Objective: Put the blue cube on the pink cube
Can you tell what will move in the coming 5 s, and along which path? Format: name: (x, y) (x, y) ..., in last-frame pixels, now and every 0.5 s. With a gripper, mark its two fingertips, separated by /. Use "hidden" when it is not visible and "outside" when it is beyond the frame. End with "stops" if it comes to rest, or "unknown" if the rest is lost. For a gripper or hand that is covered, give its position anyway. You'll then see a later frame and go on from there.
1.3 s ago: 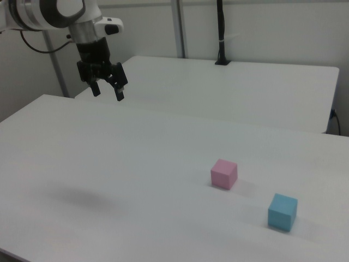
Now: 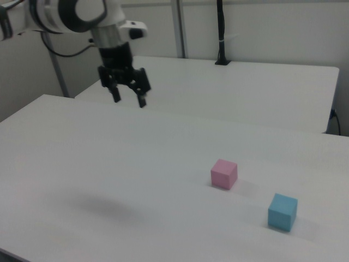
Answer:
blue cube: (282, 212) (282, 212) (282, 212) (282, 212) (282, 212) (268, 186) (252, 159) (241, 149) (232, 154) (224, 158) (224, 158)
gripper: (143, 106)/(120, 102) (241, 160)/(212, 153) (295, 207)/(261, 199) (303, 214)/(269, 206) (302, 221)/(270, 212) (293, 221)/(270, 212) (277, 178)/(259, 171) (239, 151)/(224, 145) (232, 161)/(217, 155) (236, 165)/(212, 157) (231, 135)/(206, 130)

